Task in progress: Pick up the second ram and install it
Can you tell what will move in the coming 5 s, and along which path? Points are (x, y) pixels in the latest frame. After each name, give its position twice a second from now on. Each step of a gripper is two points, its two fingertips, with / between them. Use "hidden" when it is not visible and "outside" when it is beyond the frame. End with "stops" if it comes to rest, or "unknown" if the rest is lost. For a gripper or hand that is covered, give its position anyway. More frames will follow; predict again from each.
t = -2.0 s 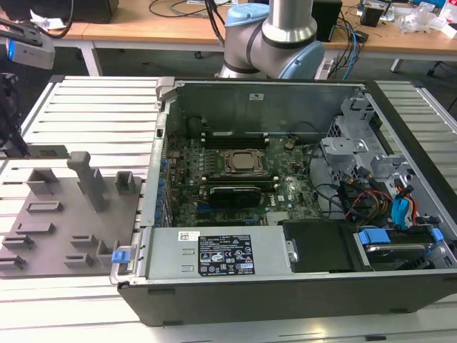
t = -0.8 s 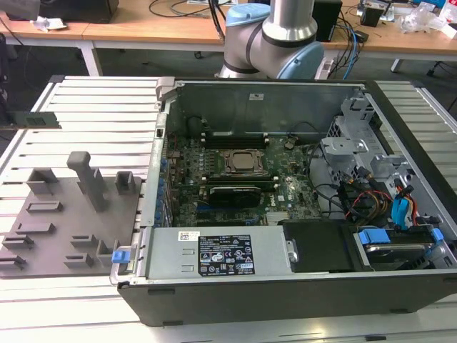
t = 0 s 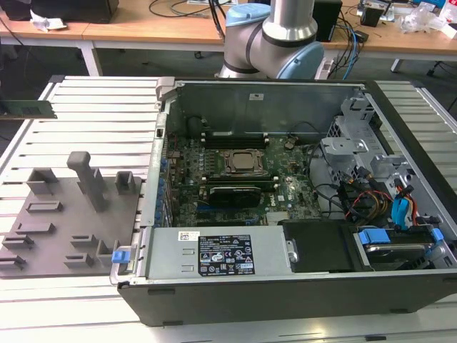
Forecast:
green RAM stick: (1, 109) (14, 109) (27, 109) (41, 109) (60, 109) (79, 109) (97, 109) (113, 109) (129, 109) (141, 109) (154, 110)
robot gripper: (0, 114)/(2, 110) (13, 114)/(15, 110) (25, 114)/(27, 110) (40, 114)/(42, 110) (59, 114)/(61, 110) (79, 114)/(81, 110) (96, 114)/(98, 110) (112, 114)/(114, 110) (128, 114)/(129, 110) (141, 114)/(142, 110) (153, 114)/(155, 110)

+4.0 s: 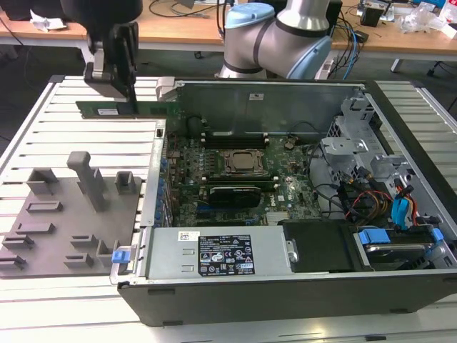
green RAM stick: (129, 109) (141, 109) (154, 110) (166, 110) (179, 110) (194, 110) (204, 110) (216, 116) (229, 121) (241, 124) (253, 127)
robot gripper: (128, 114)/(129, 110) (141, 114)/(142, 110) (153, 114)/(155, 110) (166, 114)/(167, 110) (179, 114)/(180, 110) (194, 114)/(195, 110) (204, 114)/(204, 111) (216, 120)/(217, 117) (229, 125)/(230, 121) (242, 128)/(242, 124) (254, 131)/(255, 127)

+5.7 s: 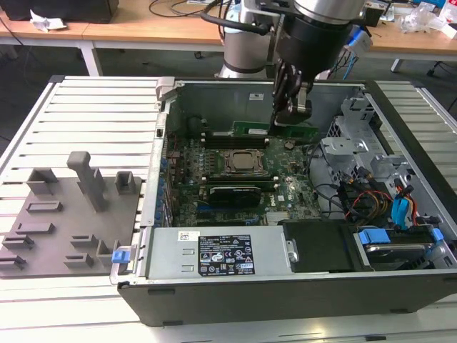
green RAM stick: (275, 131) (281, 133) (283, 135) (280, 136) (278, 138) (275, 139) (272, 141) (274, 141) (276, 142) stops
robot gripper: (276, 134)/(276, 131) (282, 137)/(283, 133) (285, 139)/(286, 135) (282, 140)/(283, 136) (279, 141)/(280, 138) (276, 143)/(277, 139) (273, 144)/(273, 141) (275, 145)/(275, 141) stops

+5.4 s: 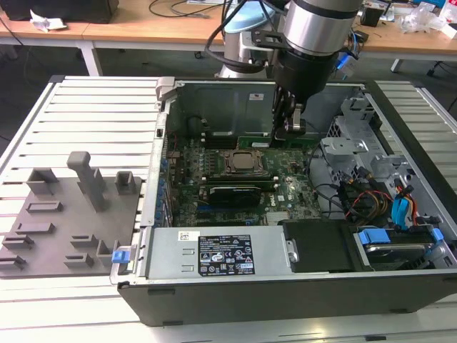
green RAM stick: (276, 143) (276, 146) (275, 150) (274, 153) (273, 157) (272, 158) (271, 161) (270, 164) (269, 165) (264, 166) (259, 166)
robot gripper: (277, 146)/(277, 143) (276, 150)/(276, 146) (275, 154)/(275, 150) (274, 156)/(274, 153) (273, 159)/(273, 156) (272, 161)/(272, 158) (272, 164)/(272, 160) (271, 166)/(271, 163) (270, 168)/(270, 165) (264, 168)/(264, 165) (259, 168)/(259, 165)

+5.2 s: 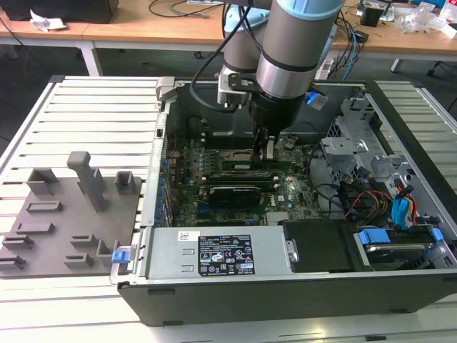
green RAM stick: (256, 166) (255, 168) (253, 169) (253, 171) (251, 173) (249, 174) (247, 174) (244, 174) (242, 174) stops
robot gripper: (256, 168)/(256, 165) (255, 170)/(255, 167) (253, 171)/(253, 168) (253, 173)/(253, 170) (252, 175)/(252, 172) (250, 176)/(250, 173) (247, 176)/(247, 174) (244, 176)/(244, 173) (242, 176)/(242, 173) stops

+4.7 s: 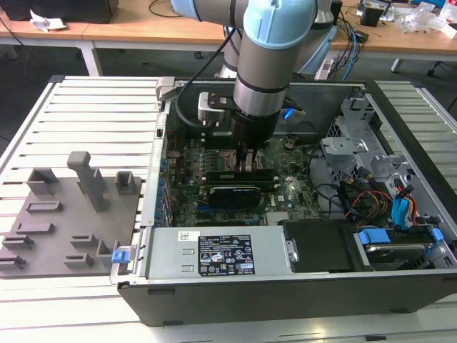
robot gripper: (241, 177)/(241, 174) (241, 178)/(241, 175) (241, 179)/(241, 176) (241, 180)/(241, 176) (241, 175)/(241, 170) (241, 169)/(241, 163) (242, 162)/(242, 156) (242, 159)/(242, 152) (242, 159)/(242, 152) (247, 159)/(247, 152) (257, 159)/(257, 153)

